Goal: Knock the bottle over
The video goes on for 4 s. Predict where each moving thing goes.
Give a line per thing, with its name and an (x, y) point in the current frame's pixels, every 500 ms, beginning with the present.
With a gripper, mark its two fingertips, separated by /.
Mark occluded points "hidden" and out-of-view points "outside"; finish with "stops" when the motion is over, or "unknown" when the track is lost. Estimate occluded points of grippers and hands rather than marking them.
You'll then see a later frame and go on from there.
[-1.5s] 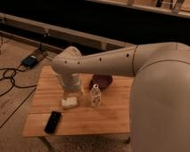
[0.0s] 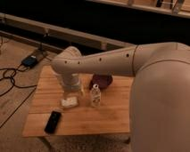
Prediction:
clear plastic bottle with white label: (96, 96) (96, 96) (96, 96) (96, 96) (95, 96) (95, 96) (93, 96) (81, 102) (82, 130)
robot's right gripper: (66, 100)/(85, 98) (66, 100)/(85, 98) (72, 98)/(90, 97) (81, 94)/(100, 95) (87, 91)/(105, 91) (86, 88)/(103, 88) (77, 89)/(94, 89) (73, 88)/(90, 88) (76, 88)/(93, 88)

